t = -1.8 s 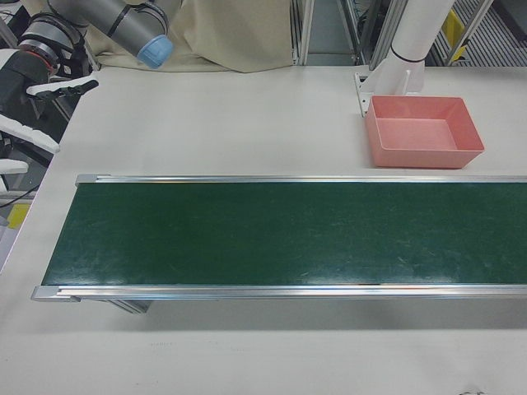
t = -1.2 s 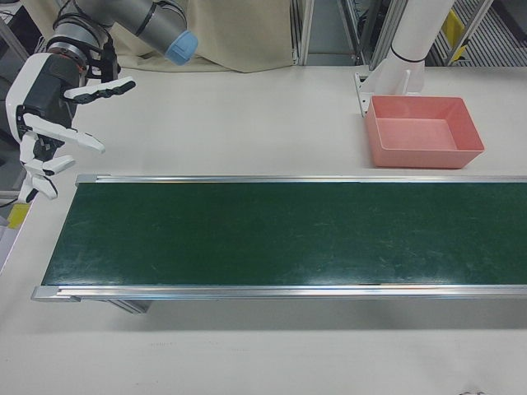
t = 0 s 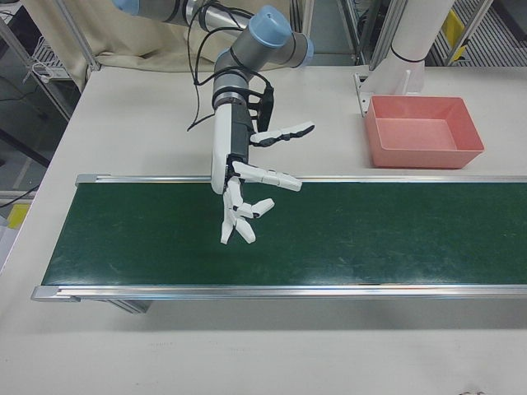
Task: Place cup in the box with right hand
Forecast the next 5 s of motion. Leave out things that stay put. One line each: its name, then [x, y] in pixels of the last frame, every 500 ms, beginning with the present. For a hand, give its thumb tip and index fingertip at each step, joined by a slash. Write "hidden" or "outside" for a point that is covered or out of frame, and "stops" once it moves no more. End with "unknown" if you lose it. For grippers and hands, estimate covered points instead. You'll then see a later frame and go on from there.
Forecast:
white five-fingered robot hand: [314, 126]/[301, 186] [354, 164]/[342, 200] [361, 175]/[367, 194] [364, 176]/[371, 202] [364, 173]/[362, 217] [365, 169]/[353, 232] [360, 172]/[347, 238] [354, 177]/[341, 244] [349, 183]/[334, 249] [350, 191]/[334, 258] [351, 195]/[334, 261]

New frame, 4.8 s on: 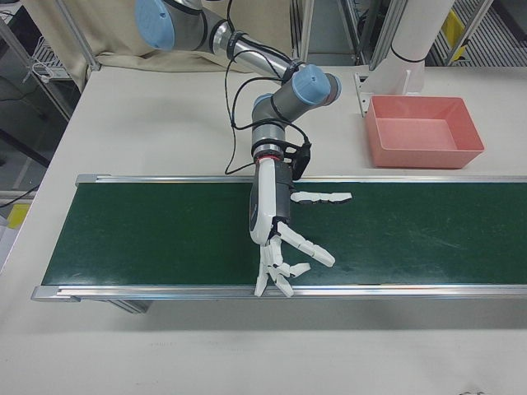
white five-fingered robot hand: [351, 197]/[333, 263] [350, 190]/[335, 257] [349, 184]/[336, 251] [349, 182]/[336, 252] [349, 182]/[336, 257] [349, 181]/[334, 260] [348, 180]/[331, 263] [359, 180]/[345, 261] [377, 179]/[367, 256] [395, 178]/[390, 252] [409, 181]/[406, 257]

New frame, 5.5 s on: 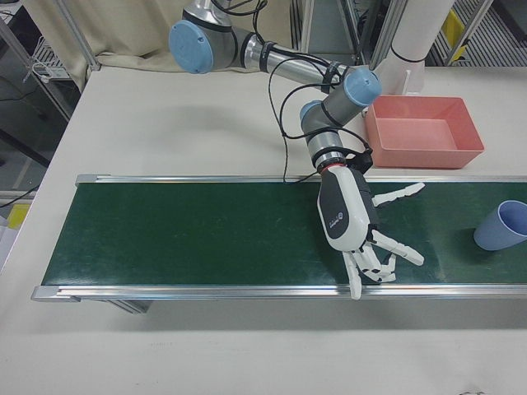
blue plastic cup: [505, 225] [490, 225] [474, 225] [457, 225] [439, 225] [422, 224] [406, 222] [395, 218] [385, 214] [424, 143] [443, 101]
white five-fingered robot hand: [424, 185]/[422, 263] [424, 185]/[422, 259] [424, 185]/[423, 257] [424, 185]/[423, 256] [423, 186]/[422, 256] [421, 186]/[419, 256] [417, 187]/[415, 257] [404, 191]/[409, 250] [389, 194]/[404, 240] [423, 124]/[450, 170] [441, 83]/[469, 125]

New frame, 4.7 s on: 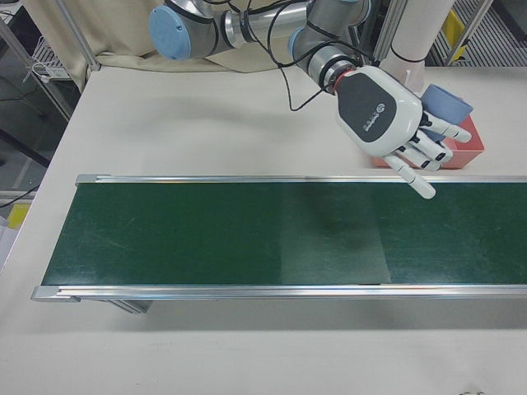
blue plastic cup: [441, 111] [443, 93] [446, 74] [443, 72] [437, 79] [436, 82] [438, 81] [440, 82] [438, 97] [437, 112] [436, 125]
white five-fingered robot hand: [439, 92]/[470, 138] [443, 76]/[467, 114] [447, 60]/[465, 90] [446, 54]/[458, 89] [442, 53]/[448, 101] [442, 54]/[444, 107] [445, 55]/[443, 106] [446, 57]/[442, 105] [432, 59]/[434, 103] [418, 60]/[426, 101] [397, 61]/[408, 101]

